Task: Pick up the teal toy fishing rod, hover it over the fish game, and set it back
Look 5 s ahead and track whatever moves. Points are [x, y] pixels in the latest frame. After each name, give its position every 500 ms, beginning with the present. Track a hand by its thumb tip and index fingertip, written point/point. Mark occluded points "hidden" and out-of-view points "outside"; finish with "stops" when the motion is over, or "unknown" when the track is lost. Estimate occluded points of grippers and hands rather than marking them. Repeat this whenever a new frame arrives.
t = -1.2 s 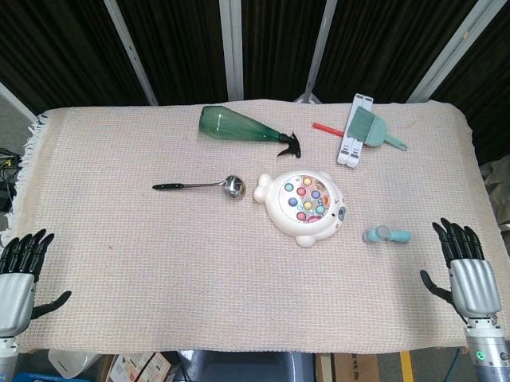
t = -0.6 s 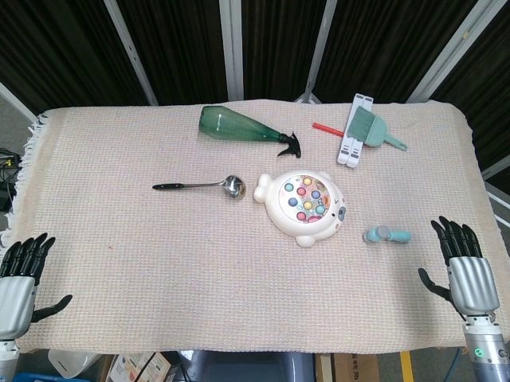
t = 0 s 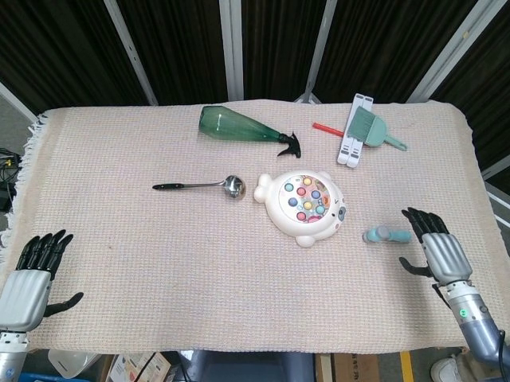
teal toy fishing rod: [387, 236] [387, 236] [387, 236] [387, 236] [387, 236] [386, 234] [381, 227] [364, 214] [339, 204] [330, 204] [327, 203]
right robot hand: [400, 258]/[402, 211] [387, 248]/[385, 210] [380, 244]/[377, 220] [382, 242]/[377, 224] [383, 240]/[380, 225] [384, 238]/[385, 224] [380, 232]/[381, 218] [364, 220]/[364, 206] [340, 208]/[338, 195] [332, 208]/[329, 195] [328, 207]/[325, 195]

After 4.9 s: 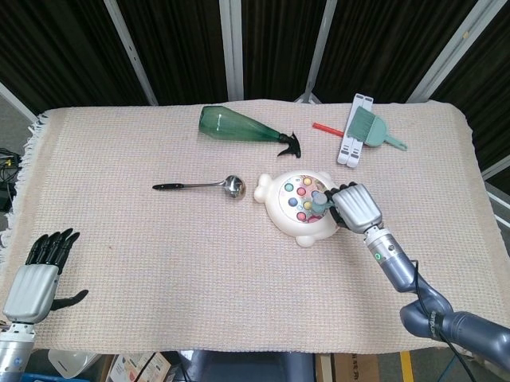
teal toy fishing rod: [330, 204] [319, 202] [321, 200] [350, 199] [379, 209] [383, 219] [388, 226] [389, 225] stops
right robot hand: [331, 208]/[328, 195] [321, 205]/[316, 193] [323, 203]/[318, 191] [351, 204]/[348, 191] [378, 214]/[377, 201] [382, 224]/[382, 211] [387, 230]/[384, 215] [387, 230]/[382, 208] [386, 226]/[378, 196] [386, 225]/[378, 193] [397, 230]/[392, 193]

